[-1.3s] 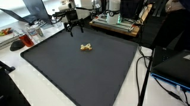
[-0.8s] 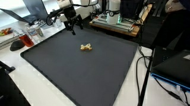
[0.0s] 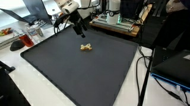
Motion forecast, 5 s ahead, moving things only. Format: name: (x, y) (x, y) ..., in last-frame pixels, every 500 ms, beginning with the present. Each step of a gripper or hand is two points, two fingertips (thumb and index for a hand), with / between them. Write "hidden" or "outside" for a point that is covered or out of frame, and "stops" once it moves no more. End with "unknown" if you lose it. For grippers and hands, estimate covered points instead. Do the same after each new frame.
human hand: outside outside (181, 4)/(189, 9) (177, 7)/(189, 12) (181, 1)/(189, 6) outside outside outside outside outside outside
gripper: (84, 37)/(86, 31) (84, 39)/(84, 32) (83, 42)/(81, 35) (83, 43)/(80, 37) (83, 44)/(79, 38) (80, 46)/(78, 38) (79, 47)/(79, 39) (82, 46)/(86, 38) (85, 42)/(92, 36) (87, 39)/(97, 34) (90, 34)/(101, 30)

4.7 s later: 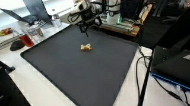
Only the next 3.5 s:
gripper: (88, 37)/(99, 32) (89, 32)/(100, 30) (83, 29)/(93, 31) (83, 24)/(91, 28) (84, 21)/(93, 25) stops

